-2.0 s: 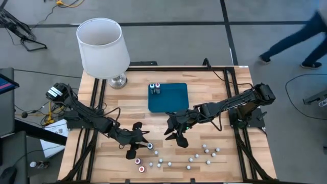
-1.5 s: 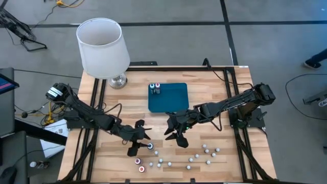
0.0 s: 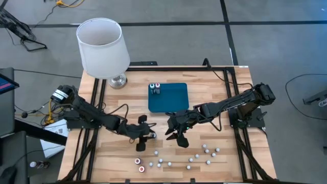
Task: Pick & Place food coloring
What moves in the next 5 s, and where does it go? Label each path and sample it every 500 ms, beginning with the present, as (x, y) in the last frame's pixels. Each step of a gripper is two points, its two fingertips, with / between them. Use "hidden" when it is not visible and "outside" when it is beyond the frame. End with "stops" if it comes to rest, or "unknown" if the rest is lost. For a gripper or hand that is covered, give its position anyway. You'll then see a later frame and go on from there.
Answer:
blue food coloring bottle: (153, 135) (157, 124) (163, 125) stops
robot's left gripper: (154, 132)/(154, 136) (158, 120)/(158, 124) (164, 122)/(164, 126) (165, 121)/(165, 125) (168, 119)/(168, 126) (159, 113)/(160, 120) (140, 112)/(141, 119) (137, 112)/(139, 120) stops
robot's right gripper: (167, 139)/(166, 135) (166, 139)/(166, 135) (169, 135)/(169, 130) (182, 122)/(182, 118) (179, 127)/(179, 123) (173, 125)/(173, 121) (165, 126)/(165, 121) (163, 125)/(164, 119) (164, 124)/(165, 118) (161, 125)/(162, 119) (163, 125)/(163, 120)

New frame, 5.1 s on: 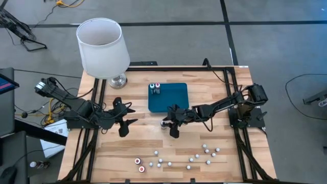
blue food coloring bottle: (163, 125) (163, 125) (163, 125) (166, 112) (170, 98) (169, 93) (167, 90) (164, 88) stops
robot's right gripper: (163, 125)/(163, 121) (163, 123)/(163, 122) (163, 123)/(163, 121) (166, 110)/(166, 109) (171, 94)/(172, 93) (175, 80)/(175, 79) (169, 84)/(170, 82) (165, 84)/(166, 83) stops

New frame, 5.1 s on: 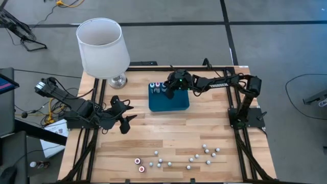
robot's left gripper: (134, 108)/(137, 115) (134, 108)/(137, 115) (134, 108)/(137, 115) (134, 122)/(135, 129) (131, 147)/(130, 155) (138, 157)/(137, 165) (137, 155)/(136, 164) (137, 155)/(136, 164) (139, 158)/(137, 166) (139, 157)/(138, 165) (139, 159)/(138, 163)
robot's right gripper: (164, 84)/(164, 83) (163, 84)/(165, 82) (161, 81)/(162, 79) (166, 81)/(167, 79) (174, 108)/(174, 105) (175, 117)/(175, 114) stops

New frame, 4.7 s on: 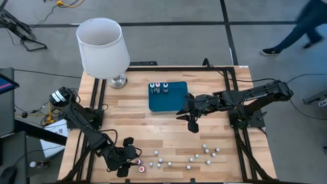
red food coloring bottle: (138, 161) (139, 161) (140, 161) (141, 160) (141, 155) (141, 149) (142, 139) (149, 128) (161, 123) (166, 123) (167, 124)
robot's left gripper: (139, 157)/(138, 164) (139, 159)/(138, 162) (139, 156)/(139, 158) (139, 156)/(139, 157) (139, 151)/(139, 153) (137, 144)/(138, 146) (142, 132)/(142, 133) (153, 125)/(153, 126) (162, 120)/(162, 121) (165, 120)/(166, 121) (166, 119)/(167, 124)
robot's right gripper: (177, 118)/(176, 115) (176, 118)/(176, 115) (176, 118)/(176, 115) (176, 118)/(176, 115) (176, 118)/(176, 115) (177, 118)/(176, 115) (177, 118)/(176, 115) (179, 125)/(179, 121) (185, 126)/(186, 123) (189, 126)/(190, 123) (186, 127)/(187, 124)

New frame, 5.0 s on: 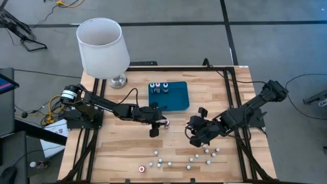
robot's left gripper: (166, 120)/(167, 124) (162, 117)/(162, 122) (148, 118)/(147, 123) (146, 116)/(146, 121) (146, 113)/(146, 118) stops
robot's right gripper: (186, 127)/(187, 124) (180, 124)/(181, 121) (173, 124)/(174, 121) (171, 118)/(172, 116) (171, 118)/(172, 115) (170, 118)/(170, 115) (166, 124)/(167, 118) (165, 124)/(166, 119) stops

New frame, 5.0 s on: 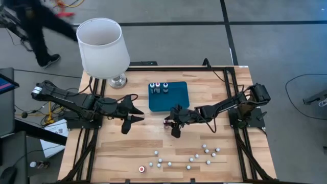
red food coloring bottle: (167, 124) (167, 124) (166, 125) (163, 123) (172, 102) (175, 87) (171, 87) stops
robot's right gripper: (164, 123)/(165, 119) (165, 122)/(165, 120) (163, 122)/(163, 121) (161, 119)/(161, 118) (170, 99)/(170, 98) (172, 84)/(173, 83) (169, 83)/(169, 82) (169, 81)/(169, 80) stops

